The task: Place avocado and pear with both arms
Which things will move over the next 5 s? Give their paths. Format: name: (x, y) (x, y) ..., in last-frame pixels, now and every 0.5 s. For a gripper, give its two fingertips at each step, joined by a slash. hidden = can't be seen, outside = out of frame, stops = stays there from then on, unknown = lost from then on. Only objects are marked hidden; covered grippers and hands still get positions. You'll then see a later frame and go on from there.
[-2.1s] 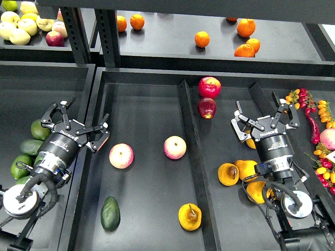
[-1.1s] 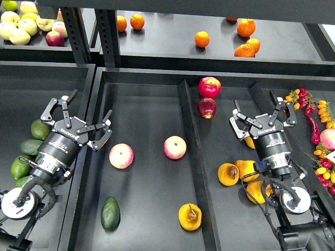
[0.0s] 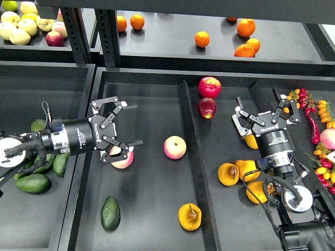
dark green avocado: (110, 213) (110, 213) (110, 213) (110, 213) (110, 213) (110, 213) (110, 213) (110, 213) (110, 214) (108, 186) (76, 169)
robot's left gripper: (139, 112)/(141, 145) (158, 187)/(137, 208) (142, 206)/(117, 217) (125, 198)/(100, 206) (119, 199)/(94, 207) (119, 199)/(94, 207) (120, 201)/(95, 210) (119, 205)/(99, 211) (112, 206)/(101, 209) (119, 169)/(109, 173) (80, 140)/(69, 147)
robot's right gripper: (273, 93)/(240, 101) (275, 93)/(242, 101) (278, 94)/(245, 101) (278, 94)/(245, 102) (278, 95)/(245, 102) (278, 95)/(245, 102) (278, 95)/(245, 102) (278, 95)/(245, 102) stops

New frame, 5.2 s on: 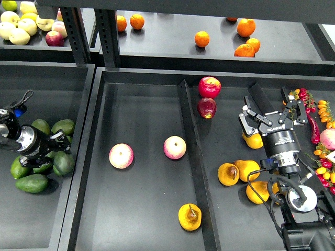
dark green avocado: (62, 162) (48, 174) (51, 179) (54, 181) stops
robot's left gripper: (61, 155)/(49, 163) (48, 166)/(33, 178) (49, 157)/(27, 178) (43, 130)/(34, 156) (39, 80)/(48, 110) (57, 51)/(83, 76) (40, 52)/(75, 68) (35, 74)/(71, 88) (50, 82)/(84, 97) (56, 85)/(89, 102) (57, 85)/(90, 102)
robot's right gripper: (281, 94)/(248, 101) (281, 93)/(248, 100) (281, 92)/(248, 99) (281, 92)/(248, 99) (281, 92)/(248, 99) (280, 90)/(247, 98) (273, 81)/(240, 90) (230, 87)/(203, 106) (232, 96)/(219, 126) (205, 135)/(209, 166) (201, 130)/(208, 161)

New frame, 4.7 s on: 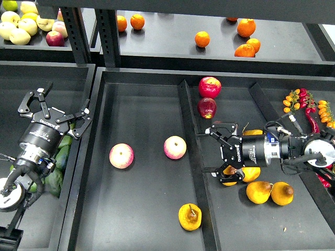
yellow pear: (190, 217) (190, 217) (190, 217) (190, 217) (190, 217) (190, 217) (190, 217) (188, 216) (181, 213) (182, 200) (204, 172)
robot's left gripper: (56, 85)/(89, 102) (59, 86)/(91, 103) (60, 86)/(92, 103) (60, 87)/(92, 104) (61, 88)/(93, 105) (63, 89)/(95, 106) (65, 90)/(97, 107) (65, 90)/(97, 107) (66, 91)/(98, 108) stops
robot's right gripper: (202, 134)/(206, 165) (205, 145)/(221, 170) (190, 175)/(212, 193) (186, 195)/(209, 211) (193, 198)/(216, 215) (187, 192)/(208, 209) (185, 201)/(201, 215) (185, 204)/(192, 211) (182, 195)/(186, 200) (183, 175)/(186, 179) (219, 157)/(222, 162)

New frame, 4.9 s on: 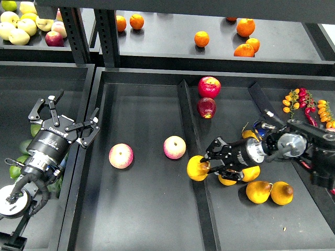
yellow pear: (198, 168) (232, 192) (227, 202) (224, 200) stops
robot's left gripper: (67, 93)/(98, 110) (68, 93)/(99, 111) (68, 93)/(99, 111) (68, 94)/(100, 111) (69, 95)/(100, 113) (69, 95)/(100, 113) (70, 95)/(101, 112) (69, 95)/(100, 112) (71, 97)/(103, 115) (68, 111)/(99, 128) unknown
robot's right gripper: (208, 158)/(211, 163) (244, 177)/(247, 183) (235, 191)/(239, 198) (231, 171)/(244, 195) (247, 134)/(252, 162) (264, 100)/(252, 126) (240, 83)/(217, 100) (270, 57)/(238, 63) (257, 92)/(226, 103) (260, 108)/(229, 118) unknown

